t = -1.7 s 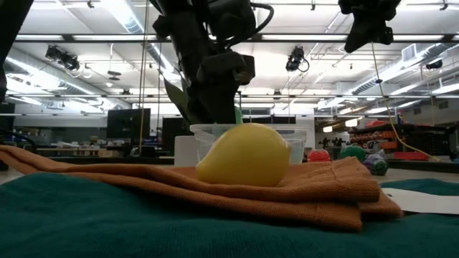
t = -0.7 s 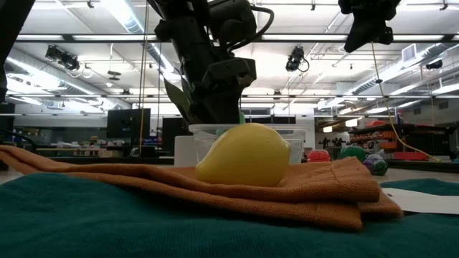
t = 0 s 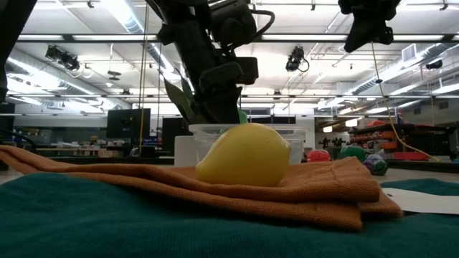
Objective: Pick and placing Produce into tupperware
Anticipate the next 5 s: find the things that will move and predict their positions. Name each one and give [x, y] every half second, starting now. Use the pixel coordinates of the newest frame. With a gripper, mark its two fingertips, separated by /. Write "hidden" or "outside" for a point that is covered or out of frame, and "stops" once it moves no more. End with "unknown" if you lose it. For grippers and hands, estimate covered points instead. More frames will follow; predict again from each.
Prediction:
robot's left gripper: [234, 145]/[240, 142] [232, 160]/[236, 159] [230, 165]/[237, 164] [249, 132]/[258, 127] [247, 99]/[263, 81] [239, 88]/[260, 67] [236, 55]/[270, 21] [279, 55]/[321, 5] [244, 85]/[270, 52] [260, 90]/[280, 61] [257, 105]/[289, 70]
robot's right gripper: [347, 51]/[347, 51] [346, 52]/[346, 52] [346, 52]/[346, 52] [348, 51]/[348, 51] [365, 43]/[365, 43] [374, 44]/[374, 44] [388, 43]/[388, 43] stops

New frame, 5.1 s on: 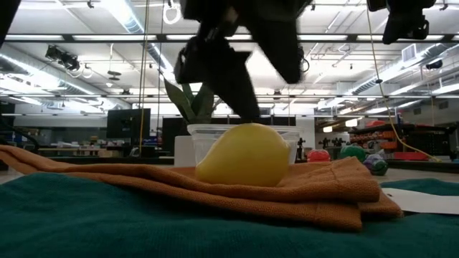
yellow lemon: [245, 157] [251, 159] [257, 162] [263, 164] [277, 130] [292, 95] [301, 68] [284, 78] [262, 104] [255, 128] [261, 130]
robot's left gripper: [251, 120]/[286, 85] [223, 165]/[268, 136] [228, 170]/[265, 145] [237, 194]/[271, 177] [237, 174]/[268, 155] [261, 126]/[290, 99] [296, 79]/[323, 51] [269, 92]/[287, 79] [254, 110]/[268, 104] [247, 136]/[262, 133] [257, 135]/[272, 130]

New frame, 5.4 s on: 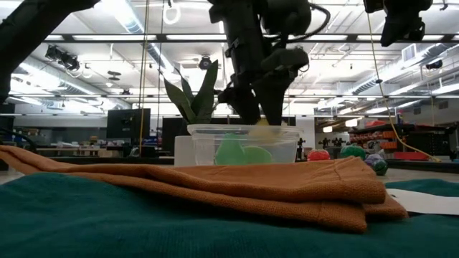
yellow lemon: [266, 132] [265, 145] [267, 158] [273, 157] stops
robot's left gripper: [260, 136]/[276, 132] [258, 149]/[274, 147] [257, 149]/[275, 147] [275, 108]/[289, 101] [219, 115]/[225, 113] [146, 91]/[149, 86] [133, 85]/[134, 80] [153, 66]/[155, 60] [154, 69]/[156, 64] stops
robot's right gripper: [383, 46]/[383, 46] [383, 46]/[383, 46] [383, 46]/[383, 46] [383, 46]/[383, 46] [387, 44]/[387, 44] [370, 45]/[370, 45] [336, 69]/[336, 69] [317, 110]/[318, 110] [304, 133]/[318, 136] [306, 157]/[326, 156] [309, 167]/[328, 165]

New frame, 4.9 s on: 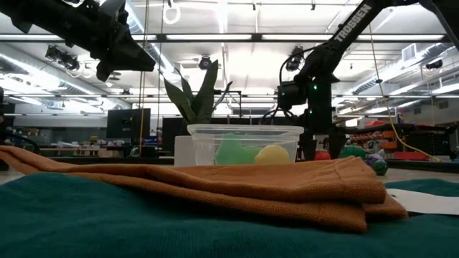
red round fruit: [318, 158] [319, 158] [316, 148] [309, 123] [300, 92] [285, 90] [260, 95] [256, 118] [257, 124] [258, 140] [258, 144]
robot's right gripper: [309, 167]/[329, 165] [311, 166]/[325, 165] [308, 159]/[322, 159] [294, 120]/[307, 125] [288, 87]/[298, 99] [278, 89]/[284, 104] [252, 91]/[256, 104] [254, 126]/[255, 133] [256, 133]/[253, 136] [259, 148]/[255, 149] [261, 149]/[256, 150]

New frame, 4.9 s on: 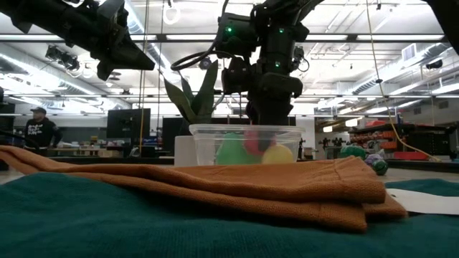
green pear: [231, 152] [222, 152] stops
red round fruit: [259, 141] [252, 153] stops
dark green cucumber: [352, 154] [352, 154] [352, 154] [352, 154] [352, 154] [352, 154] [352, 154] [354, 154] [349, 138] [344, 123] [297, 96]
robot's right gripper: [260, 149]/[256, 150] [265, 144]/[260, 145] [276, 108]/[273, 112] [308, 112]/[313, 116] [349, 132]/[364, 132] [338, 144]/[359, 143] [338, 160]/[359, 157] [339, 163]/[357, 160] [340, 161]/[354, 159] [330, 124]/[344, 129] [300, 79]/[310, 94]

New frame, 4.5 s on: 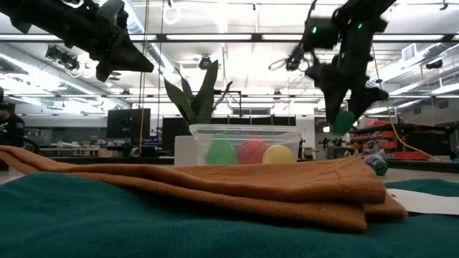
dark green cucumber: [344, 123] [297, 96] [250, 69] [235, 89] [228, 121] [224, 141] [221, 145] [221, 147] [219, 153] stops
robot's right gripper: [330, 124]/[344, 129] [300, 79]/[310, 94] [239, 58]/[244, 72] [223, 87]/[226, 92] [223, 126]/[225, 126] [215, 132]/[217, 132] [215, 139]/[217, 139] [217, 142]/[220, 142] [218, 142]/[220, 142] [238, 114]/[240, 115] [306, 106]/[315, 107]

